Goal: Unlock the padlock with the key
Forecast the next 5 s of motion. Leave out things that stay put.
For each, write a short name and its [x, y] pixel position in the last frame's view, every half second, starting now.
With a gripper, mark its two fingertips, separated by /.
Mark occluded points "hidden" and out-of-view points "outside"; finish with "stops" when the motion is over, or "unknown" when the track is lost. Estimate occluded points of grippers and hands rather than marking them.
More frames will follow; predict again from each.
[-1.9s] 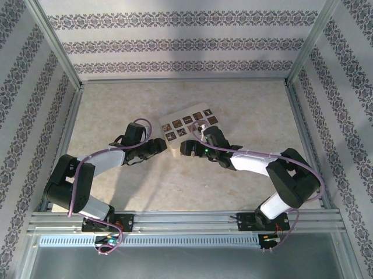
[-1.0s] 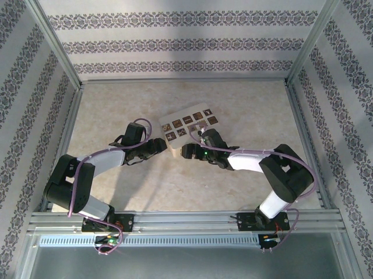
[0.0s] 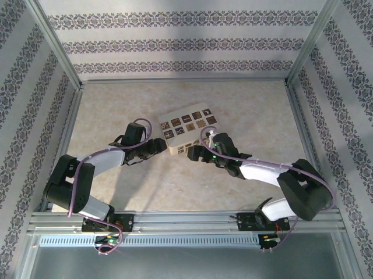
robot's right gripper: [189, 151]/[202, 152] [188, 147]/[198, 147] [186, 145]/[196, 144] [187, 144]/[195, 143] [189, 142]/[194, 142] [189, 144]/[193, 144] [190, 148]/[193, 146] [191, 148]/[193, 147] [192, 147]/[195, 146] [194, 147]/[194, 147] [196, 146]/[196, 146]

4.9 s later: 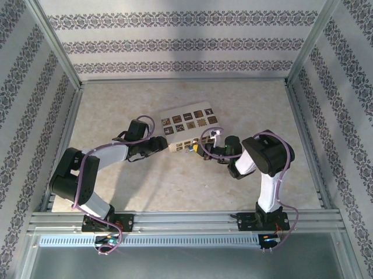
small blue padlock: [191, 148] [193, 146] [199, 145] [204, 148] [209, 152] [209, 176] [205, 184] stops
robot's left gripper: [157, 150]/[166, 146] [157, 151]/[166, 147] [157, 153]/[166, 149] [140, 137]/[154, 133] [114, 135]/[134, 131] [100, 137]/[122, 130] [100, 137]/[122, 130] [98, 134]/[121, 129] [91, 136]/[114, 130] [87, 143]/[108, 136] [97, 138]/[118, 135]
robot's right gripper: [195, 146]/[195, 146] [198, 145]/[198, 145] [201, 142]/[202, 142] [211, 141]/[211, 141] [213, 146]/[213, 146] [212, 172]/[212, 172] [207, 180]/[207, 180] [206, 175]/[212, 176] [224, 147]/[236, 148] [240, 141]/[260, 141] [241, 134]/[260, 135]

